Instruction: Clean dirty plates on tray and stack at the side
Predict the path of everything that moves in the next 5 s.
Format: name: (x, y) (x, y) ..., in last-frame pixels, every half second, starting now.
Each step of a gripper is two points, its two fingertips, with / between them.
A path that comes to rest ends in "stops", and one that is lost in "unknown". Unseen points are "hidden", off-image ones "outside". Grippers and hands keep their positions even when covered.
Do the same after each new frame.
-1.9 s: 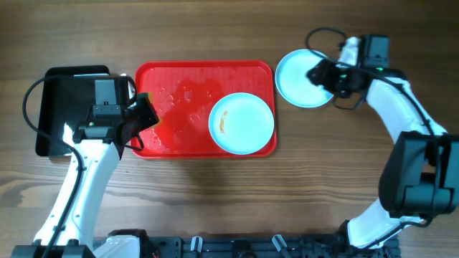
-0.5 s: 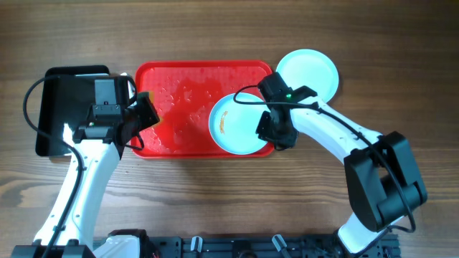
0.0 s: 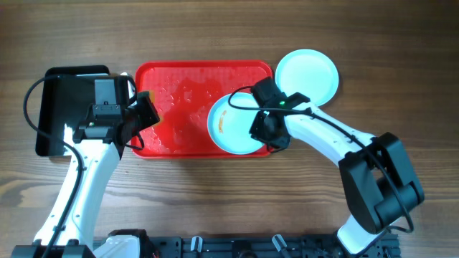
light blue plate with sauce smear: (240, 123) (217, 115) (207, 111) (207, 111) (202, 115) (195, 121) (193, 123) stops
green and orange sponge: (150, 109) (150, 109) (150, 108) (150, 108) (156, 108) (174, 111) (189, 119) (177, 121) (167, 116) (174, 118) (170, 124)
robot's left gripper: (150, 109)/(150, 109) (150, 109)/(150, 109) (150, 109)/(150, 109) (150, 108)/(150, 108) (151, 108)/(151, 108) (180, 111)/(180, 111) (194, 122)/(194, 122) (167, 126)/(167, 126) (153, 111)/(153, 111) (183, 123)/(184, 123) (164, 131)/(164, 131)
robot's right gripper: (258, 136)/(267, 140) (220, 130)/(234, 131) (239, 105)/(254, 105) (229, 104)/(242, 103) (234, 106)/(235, 106) (221, 115)/(221, 115) (222, 116)/(222, 116) stops

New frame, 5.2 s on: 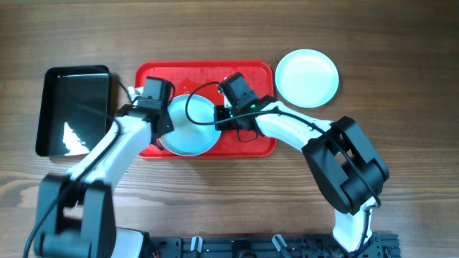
light blue plate with sauce smear: (189, 125) (204, 113) (240, 61) (242, 52) (256, 55) (279, 65) (302, 75) (306, 77) stops
green and orange sponge: (162, 120) (153, 115) (161, 120) (163, 120) (164, 120) (165, 120) (165, 120) (164, 110) (122, 99) (89, 114) (77, 122)
robot's left gripper: (151, 125)/(151, 125) (149, 111)/(149, 111) (159, 120)/(159, 120) (165, 118)/(165, 118) (165, 119)/(165, 119) (166, 119)/(166, 119) (166, 119)/(166, 118) (166, 115)/(166, 115) (123, 90)/(123, 90) (79, 114)/(83, 109) (71, 110)/(88, 82)
robot's right gripper: (220, 120)/(220, 120) (235, 101)/(235, 101) (264, 39)/(264, 39) (251, 30)/(251, 29) (259, 38)/(259, 37) (329, 52)/(329, 52) (337, 80)/(339, 80) (307, 71)/(321, 80) (221, 105)/(238, 104) (202, 119)/(222, 115) (202, 117)/(221, 114)

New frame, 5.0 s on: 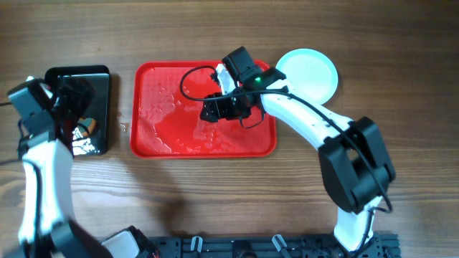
robot's left gripper: (71, 110)/(88, 82) (88, 127)/(104, 98) stops
robot's right gripper: (202, 117)/(221, 114) (229, 136)/(251, 126) (235, 153)/(270, 135) (239, 153)/(274, 135) (238, 120)/(270, 97) (271, 102)/(304, 85) (295, 132)/(327, 114) (308, 138)/(343, 124) (325, 131)/(362, 128) (331, 131)/(371, 130) (331, 131)/(371, 130)

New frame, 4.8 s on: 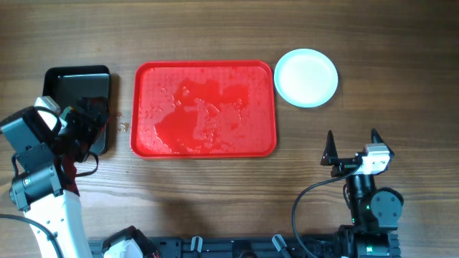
robot's left gripper: (91, 129)/(106, 100) (91, 129)/(106, 100) (91, 129)/(107, 100) (129, 124)/(159, 120) (135, 135)/(167, 137) (131, 137)/(165, 139) (116, 137)/(152, 135) (118, 135)/(157, 136) (118, 135)/(157, 137) (115, 136)/(155, 136) (113, 136)/(152, 135)

